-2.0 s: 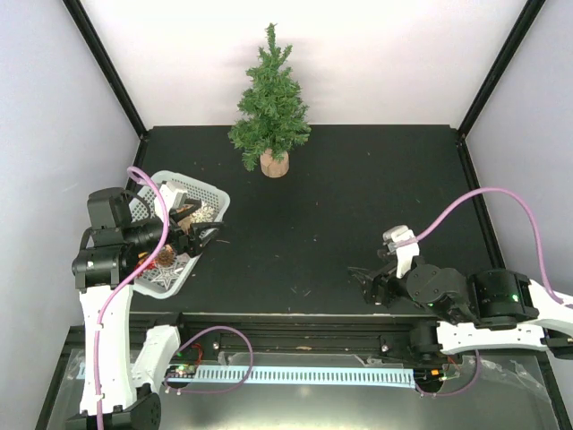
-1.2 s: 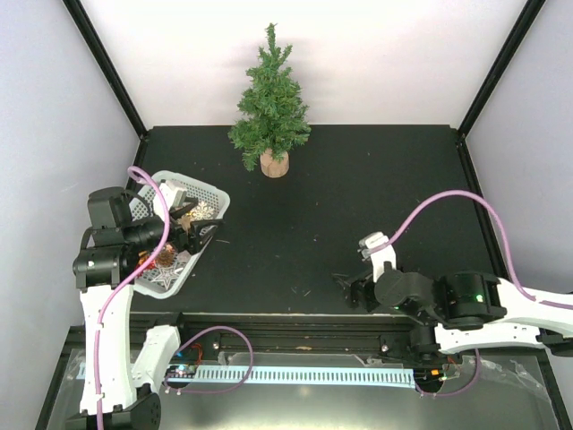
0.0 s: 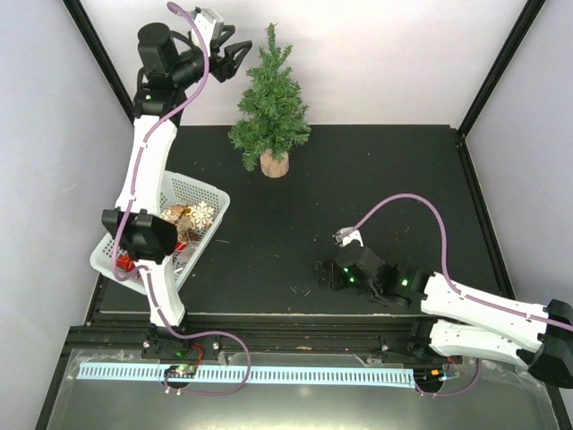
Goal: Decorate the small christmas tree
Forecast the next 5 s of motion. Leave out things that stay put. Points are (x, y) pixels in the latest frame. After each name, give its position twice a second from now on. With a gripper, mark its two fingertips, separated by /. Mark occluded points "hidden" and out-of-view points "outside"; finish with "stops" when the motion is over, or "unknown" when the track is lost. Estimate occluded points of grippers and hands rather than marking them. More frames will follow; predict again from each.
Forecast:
small green Christmas tree: (271, 109) (271, 109) (271, 109) (271, 109) (271, 109) (271, 109) (270, 108) (274, 109) (290, 123) (306, 152) (309, 159)
robot's left gripper: (236, 30)/(252, 45) (258, 32)/(271, 45) (264, 32)/(276, 44) (274, 33)/(283, 43) (273, 30)/(281, 38) (267, 29)/(274, 34) (272, 32)/(272, 33) (279, 36)/(279, 36) (301, 50)/(301, 50) (323, 76)/(323, 76) (328, 105)/(328, 106)
robot's right gripper: (313, 266)/(343, 260) (309, 260)/(338, 255) (306, 261)/(335, 257) (303, 261)/(331, 257) (303, 261)/(331, 257) (304, 260)/(331, 257) (305, 262)/(332, 258) (309, 257)/(336, 254) (327, 251)/(356, 250) (340, 253)/(369, 253) (346, 258)/(375, 258)

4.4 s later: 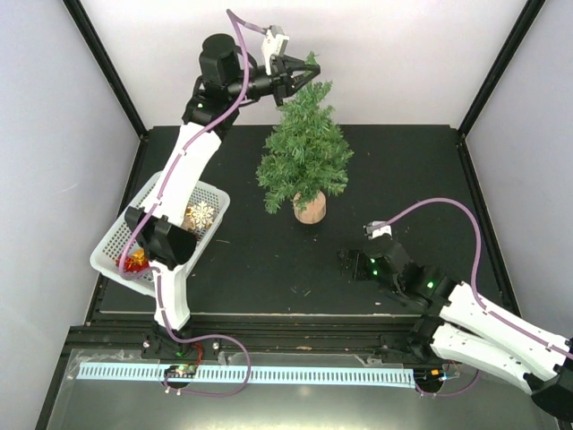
small green Christmas tree: (305, 150) (308, 158) (311, 166) stops
white basket of ornaments: (161, 234) (161, 234) (161, 234) (161, 234) (161, 234) (162, 235) (168, 239) (184, 246) stops
string lights with clear battery box: hidden hidden (179, 246) (179, 246) (179, 246) hidden hidden (209, 254) stops
robot's left gripper: (319, 69)/(319, 69) (329, 104)/(330, 104) (328, 107)/(330, 113) (311, 96)/(318, 115) (190, 138)/(210, 152) (185, 233)/(201, 242) (186, 242)/(201, 254) (219, 239)/(228, 250) (169, 210)/(189, 220) (150, 219)/(172, 222) (177, 207)/(196, 216)
robot's right gripper: (338, 253)/(368, 252) (346, 258)/(375, 258) (347, 259)/(376, 259) (350, 257)/(379, 258) (345, 261)/(373, 260) (341, 264)/(366, 263) (341, 274)/(365, 272) (343, 276)/(366, 274) (342, 276)/(366, 275) stops

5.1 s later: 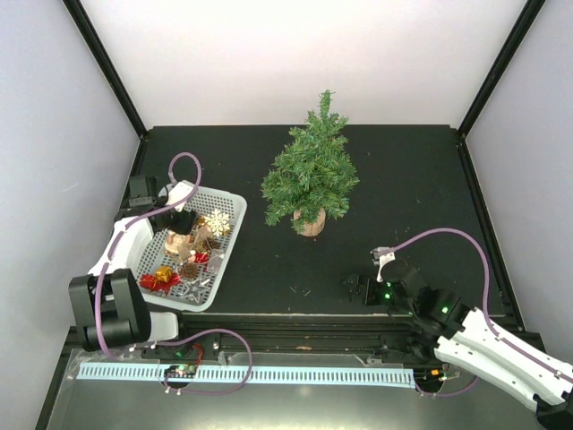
string lights with clear battery box: (206, 252) (205, 251) (204, 250) (202, 240) (199, 223) (205, 225) (222, 243) (223, 277) (226, 281) (228, 283) (230, 284)
robot's left gripper: (180, 209)/(198, 219) (181, 218)/(195, 226) (187, 220)/(187, 220) (173, 177)/(173, 177) (165, 152)/(165, 152) (179, 159)/(179, 160) (207, 205)/(207, 205) (212, 226)/(212, 226) (217, 235)/(217, 235) stops
robot's right gripper: (342, 281)/(366, 280) (339, 281)/(364, 280) (338, 280)/(362, 279) (337, 279)/(361, 278) (335, 272)/(356, 264) (269, 295)/(296, 266) (232, 285)/(262, 250) (225, 274)/(255, 243) (217, 263)/(244, 238) (225, 261)/(243, 243) (226, 260)/(237, 249)

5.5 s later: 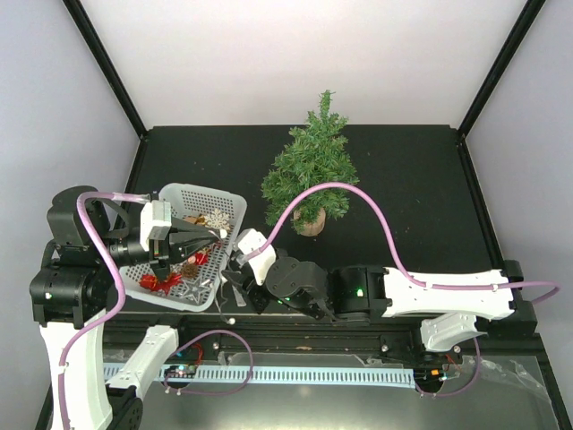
string lights with clear battery box: (230, 286) (237, 277) (244, 268) (263, 252) (282, 240) (298, 235) (314, 230) (313, 220) (306, 208) (300, 203) (297, 200)
robot's left gripper: (219, 232)/(219, 232) (218, 235)/(218, 235) (225, 225)/(227, 249) (247, 238)/(247, 277) (261, 247)/(257, 286) (281, 261)/(273, 296) (278, 264)/(274, 290) (269, 267)/(269, 267) (246, 199)/(246, 199) (241, 182)/(241, 182) (243, 169)/(243, 169)
robot's right gripper: (224, 271)/(236, 257) (229, 262)/(229, 262) (255, 242)/(255, 242) (276, 218)/(276, 218) (307, 191)/(307, 191) (325, 184)/(325, 184) (342, 181)/(342, 181) (359, 181)/(359, 181) (375, 182)/(375, 182) (364, 194)/(364, 194) (367, 188)/(367, 188)

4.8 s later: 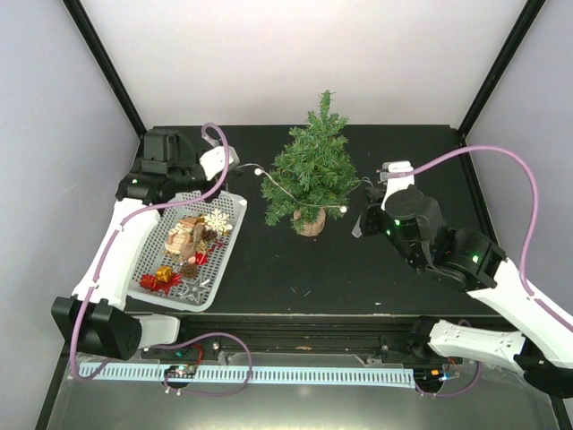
string lights with clear battery box: (297, 200) (295, 199) (295, 196) (298, 198) (302, 195) (303, 195) (302, 195) (297, 194) (293, 195) (293, 197) (293, 189)
robot's left gripper: (241, 172)/(241, 172) (245, 166)/(245, 166) (251, 151)/(251, 151) (257, 155)/(257, 155) (259, 149)/(259, 149) (261, 150)/(261, 150) (261, 151)/(262, 151) (262, 149)/(262, 149) (262, 146)/(262, 146) (263, 161)/(263, 161) (264, 133)/(264, 133)
robot's right gripper: (367, 190)/(367, 190) (364, 188)/(364, 188) (363, 188)/(363, 188) (365, 196)/(365, 196) (375, 192)/(375, 192) (381, 188)/(381, 188) (373, 196)/(373, 196) (354, 187)/(366, 188) (357, 178)/(379, 180) stops

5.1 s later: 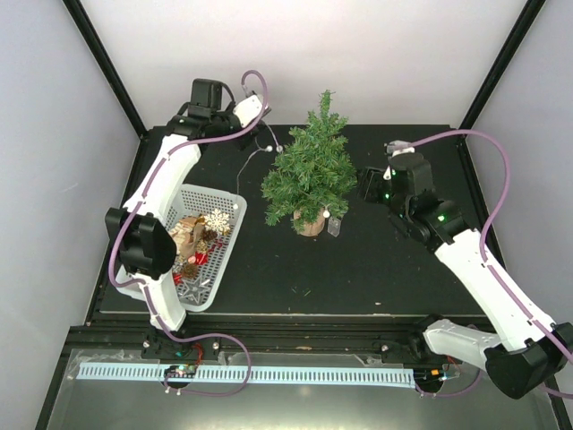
string lights with clear battery box: (293, 187) (298, 185) (300, 181) (306, 182) (311, 184) stops
robot's left gripper: (265, 127)/(265, 127) (274, 116)/(274, 116) (277, 103)/(278, 103) (296, 108)/(296, 108) (311, 108)/(311, 109) (319, 112)/(319, 113) (330, 119)/(330, 120) (331, 125)/(331, 126) (332, 123)/(331, 127) stops
robot's right gripper: (360, 172)/(381, 175) (363, 146)/(381, 152) (362, 142)/(379, 147) (356, 138)/(371, 143) (344, 129)/(361, 127) (334, 133)/(346, 129) (329, 129)/(339, 126) (322, 125)/(329, 123) (324, 127)/(324, 127) (348, 119)/(348, 119) (340, 140)/(351, 137)

